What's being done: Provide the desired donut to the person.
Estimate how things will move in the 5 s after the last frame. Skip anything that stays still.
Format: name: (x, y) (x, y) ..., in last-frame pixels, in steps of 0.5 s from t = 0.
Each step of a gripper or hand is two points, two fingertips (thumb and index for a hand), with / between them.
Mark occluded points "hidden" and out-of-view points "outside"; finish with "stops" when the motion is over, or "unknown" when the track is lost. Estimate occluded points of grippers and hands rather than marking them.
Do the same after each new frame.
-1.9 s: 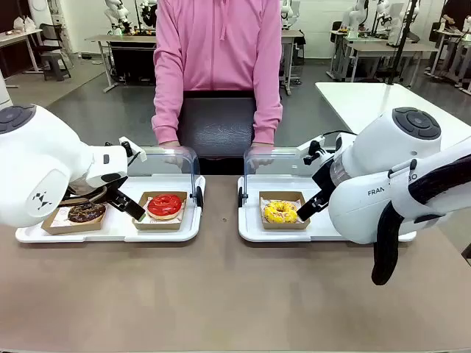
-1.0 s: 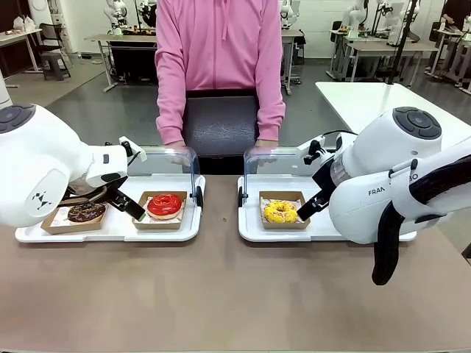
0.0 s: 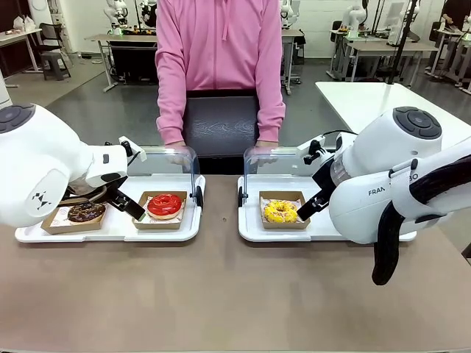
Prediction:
dark brown serving tray: (221, 124) (221, 124) (221, 124) (220, 124) (220, 124) (219, 124) (219, 123) (219, 123) (222, 118) (225, 114) (225, 109)
hand on the left: (186, 159)/(183, 165) (186, 159)/(183, 165) (186, 159)/(183, 165) (186, 159)/(183, 165) (185, 159)/(183, 165) (184, 159)/(181, 165) (183, 158)/(181, 165) (183, 158)/(181, 165) (183, 149)/(179, 154) (182, 139)/(178, 143) (178, 129)/(173, 132)
hand on the right: (256, 159)/(259, 165) (256, 159)/(259, 165) (256, 159)/(259, 165) (256, 159)/(259, 165) (255, 159)/(258, 165) (254, 159)/(258, 165) (253, 158)/(257, 165) (253, 158)/(257, 165) (259, 145)/(259, 153) (264, 132)/(262, 140) (283, 125)/(284, 135)
robot's left gripper: (141, 218)/(117, 202) (125, 207)/(102, 192) (83, 190)/(64, 175) (41, 173)/(28, 156) (18, 159)/(7, 142) (17, 154)/(6, 138) stops
robot's right gripper: (327, 199)/(302, 215) (345, 180)/(324, 197) (384, 163)/(371, 183) (401, 158)/(392, 179) (404, 150)/(396, 173) (403, 146)/(396, 169) (402, 149)/(394, 172) stops

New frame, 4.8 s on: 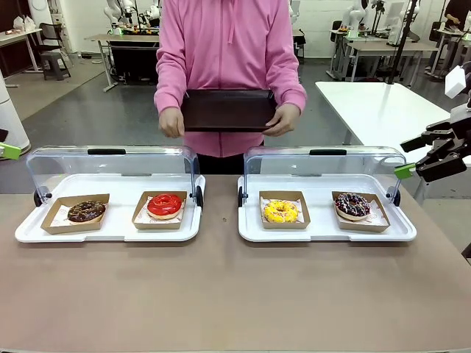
dark brown serving tray: (227, 111) (221, 106) (215, 101) (199, 98) (201, 98) (205, 104) (200, 106) (208, 110) stops
hand on the left: (182, 134)/(177, 136) (172, 122)/(167, 125) (163, 110)/(158, 115) (147, 104)/(143, 110) (149, 105)/(145, 110) (149, 113)/(145, 116) (142, 118)/(139, 123) (151, 126)/(148, 131) stops
hand on the right: (267, 124)/(263, 133) (306, 126)/(314, 137) (345, 129)/(364, 141) (346, 133)/(363, 146) (345, 134)/(364, 146) (343, 137)/(365, 146) stops
robot's right gripper: (403, 149)/(396, 173) (404, 149)/(396, 173) (404, 149)/(396, 173) (404, 150)/(396, 173) (404, 150)/(396, 173) (401, 152)/(394, 176) (382, 177)/(379, 205) (383, 207)/(385, 235) (382, 210)/(387, 238) (381, 205)/(386, 233) (380, 208)/(383, 229)

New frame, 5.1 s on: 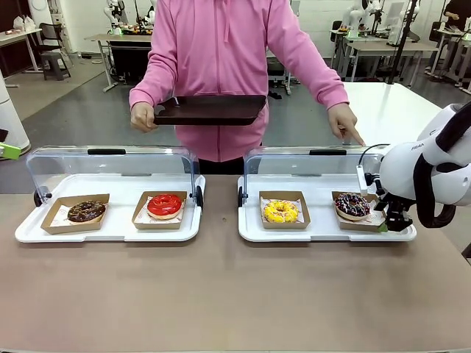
dark brown serving tray: (210, 110) (211, 110) (211, 110) (208, 111) (206, 112) (205, 112) (210, 118) (217, 124) (221, 135) stops
white-drizzled donut in paper box: (359, 211) (358, 208) (360, 200) (374, 196) (390, 182) (384, 170) (385, 171) (385, 172) (385, 172) (382, 167) (367, 150)
hand on the left: (152, 126)/(149, 131) (153, 125)/(149, 130) (152, 124)/(149, 130) (149, 123)/(146, 129) (146, 124)/(144, 129) (154, 112)/(151, 121) (166, 110)/(158, 118) (155, 117)/(148, 124) (158, 126)/(151, 135) stops
hand on the right: (341, 138)/(364, 146) (341, 138)/(364, 146) (342, 138)/(365, 146) (303, 118)/(315, 125) (251, 107)/(252, 123) (257, 116)/(255, 123) (261, 119)/(263, 127) (283, 123)/(287, 130) (288, 132)/(291, 140) (289, 130)/(292, 140) (290, 128)/(293, 139)
robot's right gripper: (379, 214)/(382, 226) (379, 222)/(380, 227) (381, 221)/(381, 222) (398, 205)/(399, 205) (431, 199)/(432, 200) (424, 188)/(425, 188) (428, 189)/(428, 190) (427, 190)/(428, 191) (427, 190)/(428, 191) (427, 190)/(427, 191) (417, 171)/(417, 172)

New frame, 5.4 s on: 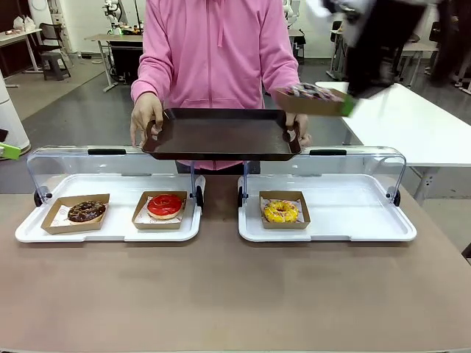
dark brown serving tray: (223, 135) (223, 135) (223, 135) (223, 135) (223, 135) (222, 133) (220, 125) (220, 116) (222, 115) (222, 116) (216, 117)
white-drizzled donut in paper box: (313, 99) (288, 110) (263, 121) (255, 127) (257, 130) (256, 129) (253, 121) (249, 111) (249, 110) (249, 111) (244, 112)
hand on the left: (159, 128)/(152, 137) (159, 128)/(152, 137) (159, 128)/(152, 137) (159, 128)/(152, 137) (159, 128)/(152, 137) (159, 126)/(152, 136) (161, 119)/(151, 129) (164, 111)/(159, 122) (163, 110)/(162, 118) (162, 111)/(162, 120) (161, 115)/(154, 122)
hand on the right: (289, 128)/(293, 139) (290, 128)/(293, 139) (290, 128)/(293, 138) (290, 128)/(293, 138) (290, 128)/(293, 138) (290, 127)/(292, 137) (287, 121)/(289, 131) (283, 113)/(284, 122) (281, 110)/(282, 121) (271, 112)/(278, 121) (265, 117)/(274, 124)
robot's right gripper: (346, 113)/(346, 114) (287, 114)/(287, 115) (275, 131)/(275, 132) (276, 131)/(277, 137) (272, 124)/(276, 138) (270, 122)/(277, 142) (272, 121)/(279, 141) (272, 121)/(278, 141) (272, 121)/(278, 141) (299, 104)/(306, 126) (381, 115)/(386, 141)

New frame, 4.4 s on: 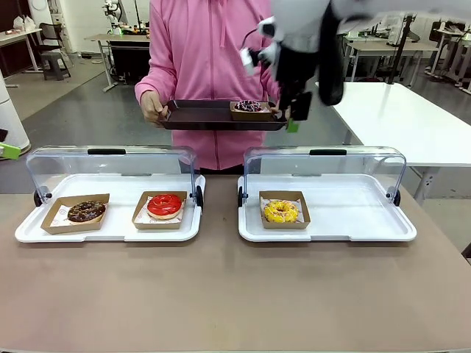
dark brown serving tray: (223, 115) (217, 116) (212, 118) (208, 121) (226, 116) (237, 115) (243, 115) (243, 116) (234, 119) (222, 120) (219, 120)
white-drizzled donut in paper box: (250, 111) (245, 112) (240, 114) (235, 116) (253, 111) (263, 110) (268, 110) (268, 111) (259, 111) (248, 112) (246, 112)
hand on the left: (162, 110)/(163, 119) (161, 114)/(156, 121) (159, 118)/(150, 124) (155, 121)/(146, 126) (174, 116)/(166, 121) (184, 114)/(176, 121) (145, 118)/(138, 130) (105, 130)/(82, 144) stops
hand on the right: (272, 110)/(278, 120) (266, 116)/(275, 123) (261, 122)/(271, 127) (255, 126)/(265, 130) (275, 120)/(284, 123) (285, 118)/(294, 123) (290, 118)/(299, 122) (290, 118)/(300, 121) (282, 118)/(292, 122) (272, 118)/(282, 122) (269, 118)/(279, 121)
robot's left gripper: (17, 155)/(6, 139) (17, 155)/(6, 138) (17, 155)/(6, 138) (17, 155)/(6, 138) (17, 155)/(6, 138) (17, 155)/(6, 138) (17, 155)/(6, 138) (17, 155)/(6, 138) (17, 155)/(6, 138) (17, 155)/(6, 138) (20, 170)/(10, 150)
robot's right gripper: (286, 110)/(293, 131) (370, 109)/(376, 133) (400, 123)/(398, 149) (392, 117)/(391, 144) (389, 114)/(387, 140) stops

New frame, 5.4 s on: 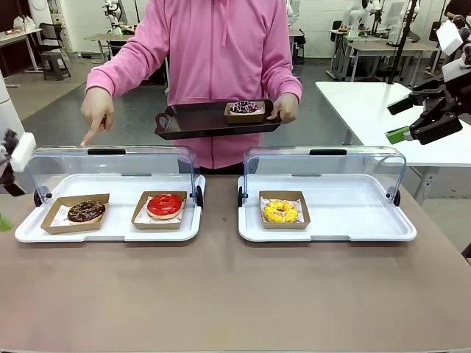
chocolate donut in paper box: (78, 213) (78, 213) (78, 213) (78, 213) (78, 213) (78, 213) (80, 213) (84, 211) (82, 209) (64, 208) (38, 198)
hand on the left: (105, 127)/(82, 145) (105, 127)/(82, 145) (105, 128)/(82, 145) (105, 131)/(82, 145) (107, 139)/(82, 144) (107, 140)/(82, 144) (110, 140)/(86, 143) (121, 136)/(102, 139) (154, 123)/(146, 132) (162, 121)/(156, 130) (163, 121)/(157, 131)
robot's left gripper: (9, 225)/(17, 194) (4, 251)/(30, 220) (12, 248)/(36, 218) (36, 241)/(53, 213) (49, 232)/(61, 205) (55, 230)/(60, 218) (55, 229)/(57, 226) (56, 231)/(57, 229) (55, 229)/(56, 228) (35, 229)/(35, 228) outside

